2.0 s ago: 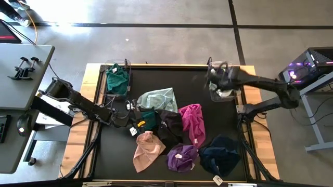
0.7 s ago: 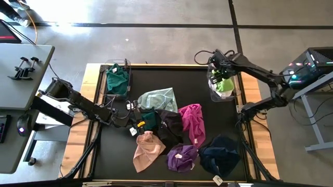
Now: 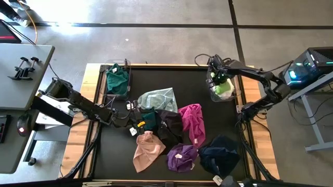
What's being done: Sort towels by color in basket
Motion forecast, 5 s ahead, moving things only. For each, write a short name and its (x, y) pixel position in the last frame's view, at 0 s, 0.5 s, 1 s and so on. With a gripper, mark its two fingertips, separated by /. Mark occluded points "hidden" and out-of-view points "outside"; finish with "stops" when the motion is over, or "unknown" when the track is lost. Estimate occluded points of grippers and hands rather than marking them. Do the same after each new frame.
pale mint towel: (159, 100) (159, 100) (159, 100) (159, 100) (159, 100) (159, 100) (159, 100) (158, 101) (172, 95) (210, 76) (227, 72)
left gripper: (151, 109)/(152, 112) (148, 110)/(150, 118) (148, 110)/(150, 119) (148, 109)/(150, 119) (148, 108)/(150, 118) (149, 104)/(151, 112) (147, 104)/(148, 109) (141, 103)/(142, 106) (135, 102)/(136, 103) (132, 100)/(133, 102) (131, 99)/(132, 101)
right gripper: (218, 86)/(216, 84) (216, 83)/(215, 82) (217, 88)/(215, 86) (212, 91)/(211, 87) (200, 99)/(198, 90) (181, 114)/(180, 106) (167, 110)/(161, 99) (158, 108)/(154, 102) (170, 101)/(169, 99) (206, 81)/(204, 79) (221, 76)/(219, 74)

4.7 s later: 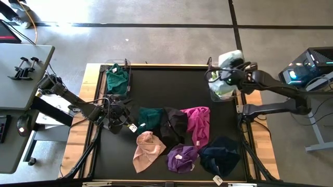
pale mint towel: (229, 66) (225, 76) (222, 82) (223, 85) stops
right gripper: (223, 70)/(222, 68) (219, 80)/(217, 77) (216, 85)/(215, 83) (216, 85)/(214, 83) (217, 84)/(215, 82) (216, 82)/(214, 80) (222, 85)/(220, 83) (219, 88)/(217, 86) (219, 83)/(217, 81) (214, 83)/(212, 81) (214, 83)/(213, 81)

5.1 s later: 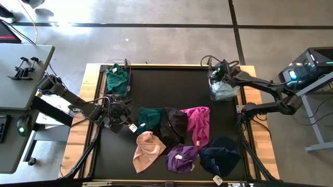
right gripper: (214, 83)/(213, 81) (221, 84)/(220, 82) (218, 87)/(216, 85) (218, 84)/(216, 82) (211, 84)/(210, 82) (215, 85)/(214, 83) (215, 83)/(214, 81) (215, 84)/(214, 82) (216, 84)/(215, 82) (215, 84)/(214, 82) (213, 86)/(212, 84)

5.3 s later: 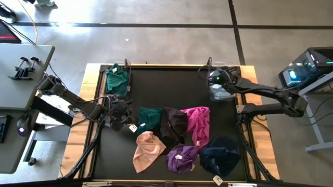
bright pink towel: (198, 124) (198, 124) (198, 124) (198, 124) (198, 122) (196, 111) (203, 77) (216, 69) (193, 86) (172, 102) (168, 103)
left gripper: (133, 100)/(134, 102) (138, 103)/(139, 105) (142, 106)/(143, 108) (146, 108)/(147, 111) (147, 108)/(148, 112) (146, 111)/(148, 118) (148, 111)/(149, 118) (149, 114)/(150, 116) (157, 113)/(158, 117) (161, 114)/(161, 124) (170, 109)/(171, 118)
right gripper: (211, 84)/(210, 81) (206, 99)/(205, 93) (201, 115)/(199, 106) (197, 126)/(195, 116) (197, 119)/(196, 115) (197, 109)/(196, 106) (209, 83)/(211, 82) (217, 72)/(220, 71) (197, 88)/(198, 85) (177, 99)/(177, 97) (171, 102)/(172, 99)

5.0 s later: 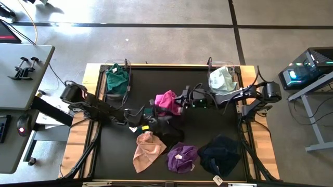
bright pink towel: (168, 103) (183, 90) (202, 81) (196, 112) (185, 115) (189, 99) (228, 58) (220, 72) (221, 74) (221, 76) (221, 76)
left gripper: (170, 109)/(171, 118) (157, 96)/(162, 102) (163, 109)/(164, 112) stops
right gripper: (171, 102)/(172, 99) (186, 92)/(187, 90) (208, 81)/(209, 79) (197, 105)/(197, 103) (188, 111)/(188, 108) (196, 98)/(197, 96) (228, 62)/(229, 60) (219, 76)/(218, 74) (220, 80)/(218, 78) (220, 81)/(218, 79) (216, 81)/(215, 79)

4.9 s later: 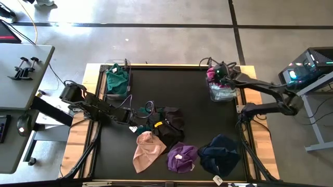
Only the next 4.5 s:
right gripper: (216, 82)/(214, 79) (217, 79)/(216, 77) (218, 78)/(217, 76) (220, 83)/(219, 81) (219, 80)/(217, 78) (225, 79)/(223, 77) (219, 85)/(217, 83) (221, 85)/(219, 83) (219, 84)/(216, 82) (212, 83)/(208, 80)

